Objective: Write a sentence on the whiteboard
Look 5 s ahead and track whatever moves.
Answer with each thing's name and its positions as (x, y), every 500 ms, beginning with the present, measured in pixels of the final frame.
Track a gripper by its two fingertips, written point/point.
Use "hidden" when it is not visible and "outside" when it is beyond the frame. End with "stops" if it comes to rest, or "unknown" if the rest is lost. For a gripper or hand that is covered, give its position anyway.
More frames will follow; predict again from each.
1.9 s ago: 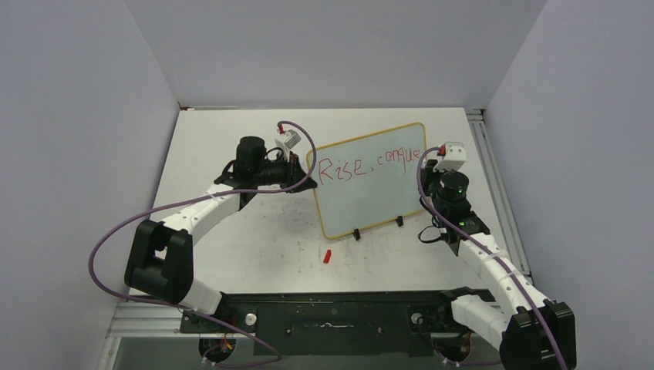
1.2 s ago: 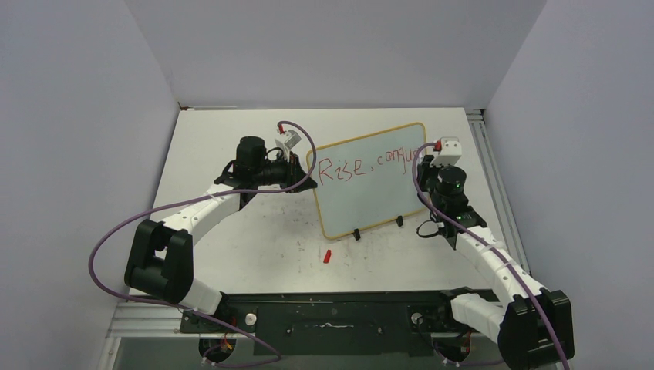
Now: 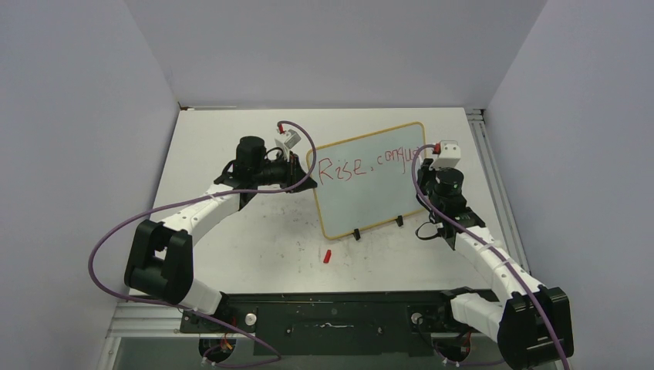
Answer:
white marker with red tip: (425, 162) (425, 162) (425, 161) (427, 157) (429, 156) (425, 158) (397, 178) (360, 210) (352, 211) stops
robot's right gripper: (421, 171)/(425, 171) (422, 175)/(427, 175) (422, 170)/(426, 170) (424, 165)/(428, 165) (425, 164)/(430, 164) (426, 161)/(431, 161) (392, 177)/(396, 176) (354, 219)/(358, 217) (351, 215)/(355, 213) stops

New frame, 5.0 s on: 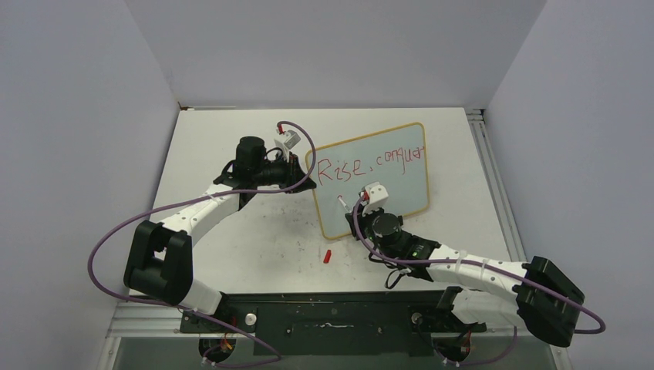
white marker with red tip: (348, 211) (349, 225) (349, 237) (346, 231) (345, 227) (346, 225) (349, 223) (354, 217) (361, 213) (361, 215) (357, 219)
robot's right gripper: (348, 214)/(352, 212) (348, 223)/(352, 221) (351, 241)/(354, 239) (345, 232)/(349, 230) (344, 231)/(348, 229) (346, 228)/(350, 226) (347, 227)/(351, 226) (353, 221)/(358, 220) (361, 216)/(365, 214) (360, 219)/(364, 218) (356, 222)/(360, 220)

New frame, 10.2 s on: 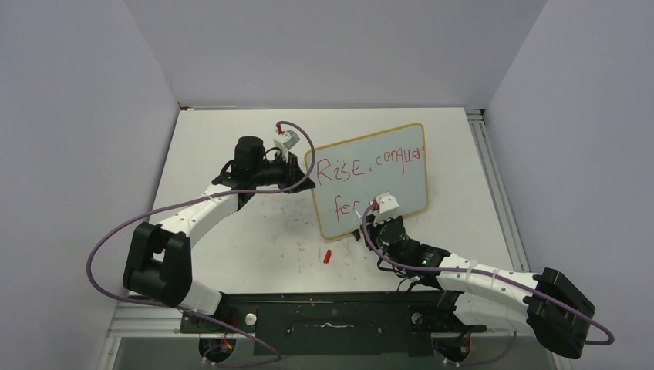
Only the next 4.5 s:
white marker with red tip: (364, 222) (367, 219) (366, 215) (367, 216) (369, 219) (373, 218) (376, 217) (374, 215) stops

